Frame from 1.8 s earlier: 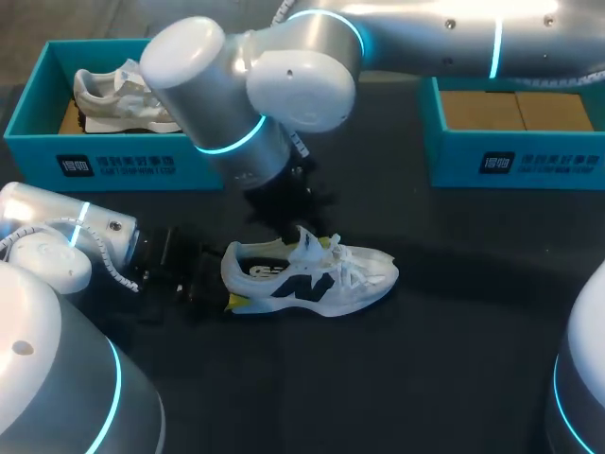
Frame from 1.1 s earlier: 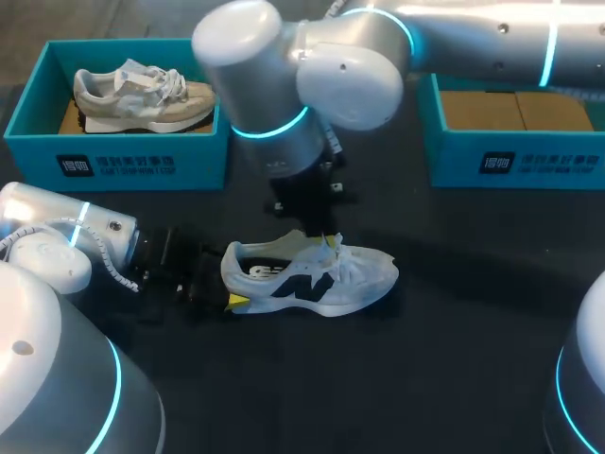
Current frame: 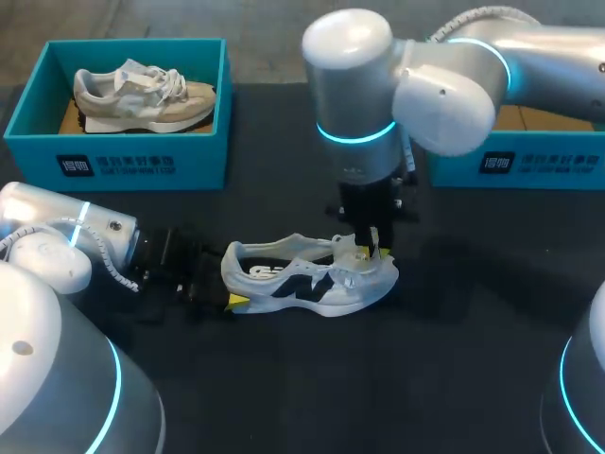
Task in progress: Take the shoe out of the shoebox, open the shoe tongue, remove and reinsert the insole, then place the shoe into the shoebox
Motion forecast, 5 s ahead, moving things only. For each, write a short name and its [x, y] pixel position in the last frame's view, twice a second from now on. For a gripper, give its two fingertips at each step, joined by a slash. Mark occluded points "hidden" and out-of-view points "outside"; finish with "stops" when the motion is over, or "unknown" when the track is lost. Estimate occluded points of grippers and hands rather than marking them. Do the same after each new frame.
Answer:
robot's right gripper: [373, 254]/[381, 255] [372, 264]/[390, 267] [360, 247]/[395, 253] [332, 222]/[386, 227] [295, 228]/[348, 211] [286, 245]/[326, 208] [288, 246]/[323, 205] [296, 259]/[308, 207] [291, 235]/[295, 220] [290, 230]/[290, 230] [283, 242]/[283, 242]

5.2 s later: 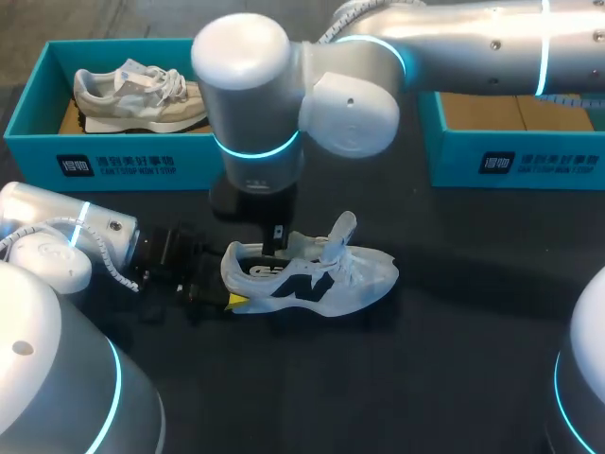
robot's right gripper: [283, 248]/[283, 248] [287, 264]/[287, 264] [288, 266]/[288, 266] [288, 265]/[289, 258] [285, 268]/[287, 255] [285, 279]/[287, 265] [286, 280]/[288, 272] [289, 276]/[289, 276] [293, 276]/[293, 276] [299, 265]/[299, 265] [304, 248]/[304, 248]

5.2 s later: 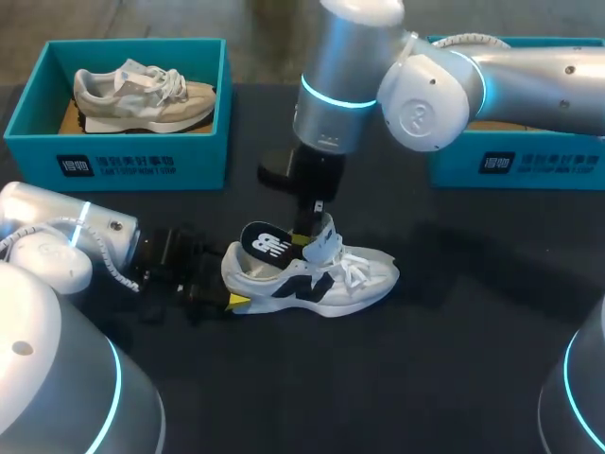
black insole: [312, 268] [298, 261] [289, 257] stops
robot's right gripper: [298, 242]/[298, 242] [284, 240]/[284, 240] [269, 229]/[269, 229] [266, 234]/[267, 226] [275, 231]/[276, 222] [278, 230]/[279, 223] [269, 229]/[269, 229] [270, 218]/[270, 218] [298, 189]/[298, 189] [324, 172]/[324, 172] [323, 184]/[327, 169]

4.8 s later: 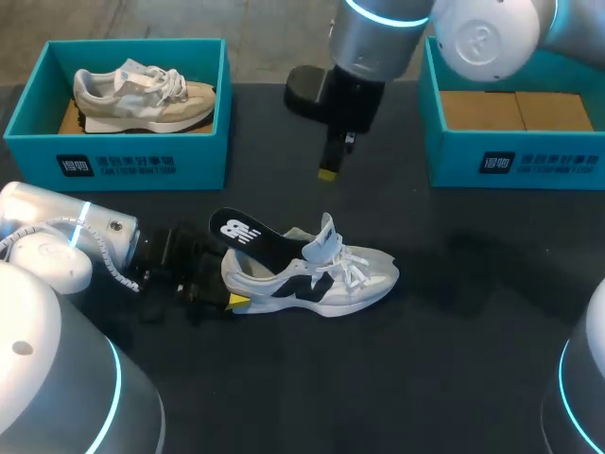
black insole: [287, 256] [287, 256] [287, 256] [287, 256] [287, 256] [287, 256] [287, 256] [285, 253] [278, 234] [269, 196] [264, 162]
robot's right gripper: [325, 177]/[326, 173] [315, 199]/[322, 168] [296, 218]/[303, 187] [281, 230]/[285, 204] [272, 240]/[273, 221] [263, 242]/[263, 231] [257, 248]/[257, 239] [255, 242]/[255, 241] [248, 213]/[248, 212] [239, 167]/[239, 166] [228, 125]/[229, 124]

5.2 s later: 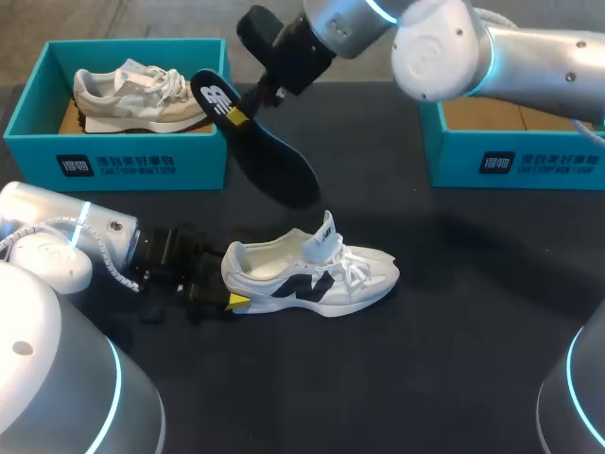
black insole: [262, 149] [270, 149] [270, 149] [275, 122] [279, 95] [291, 84] [314, 86] [342, 96] [358, 116] [375, 137] [383, 151]
robot's right gripper: [232, 118]/[232, 117] [243, 119]/[243, 118] [243, 119]/[243, 118] [239, 98]/[240, 97] [260, 58]/[260, 57] [276, 35]/[277, 34] [299, 29]/[299, 29] [329, 35]/[329, 35] [352, 46]/[352, 46] [367, 71]/[367, 72] [370, 92]/[371, 92]

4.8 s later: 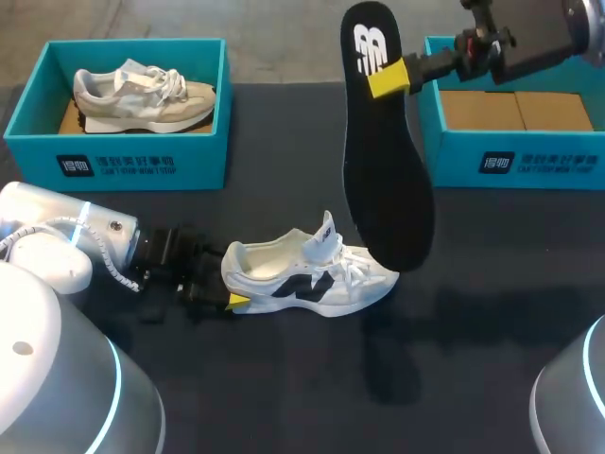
robot's left gripper: [252, 265]/[248, 299] [252, 265]/[248, 299] [252, 265]/[248, 299] [252, 265]/[248, 299] [252, 265]/[248, 299] [249, 262]/[245, 302] [237, 259]/[231, 296] [228, 253]/[220, 287] [229, 241]/[219, 274] [235, 233]/[224, 265] [243, 227]/[233, 261]

